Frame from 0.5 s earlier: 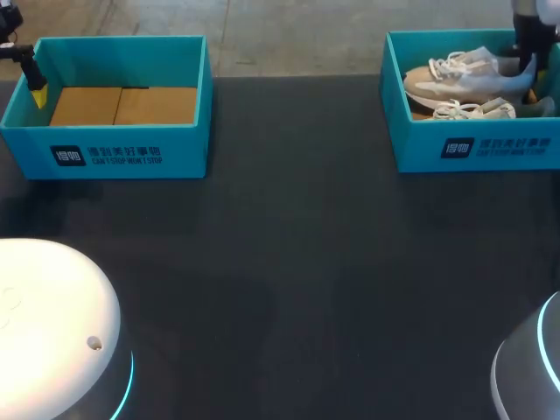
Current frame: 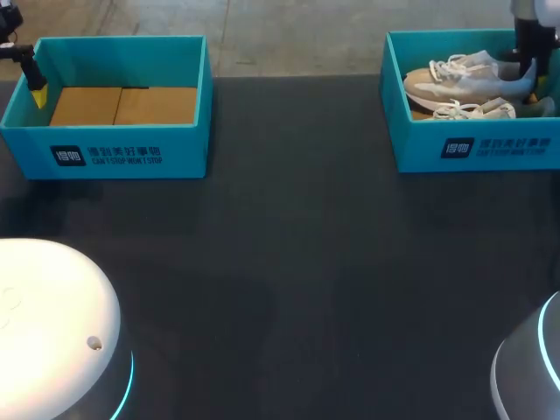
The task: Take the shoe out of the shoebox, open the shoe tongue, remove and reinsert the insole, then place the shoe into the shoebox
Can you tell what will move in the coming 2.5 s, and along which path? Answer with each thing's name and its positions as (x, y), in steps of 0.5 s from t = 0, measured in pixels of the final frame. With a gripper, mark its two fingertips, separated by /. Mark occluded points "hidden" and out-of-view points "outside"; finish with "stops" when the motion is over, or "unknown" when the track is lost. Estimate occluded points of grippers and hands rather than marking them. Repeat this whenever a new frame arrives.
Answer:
robot's right gripper: (531, 86)/(536, 85) (530, 85)/(535, 84) (524, 83)/(541, 80) (512, 74)/(552, 69) (507, 56)/(549, 53) (506, 50)/(551, 49)

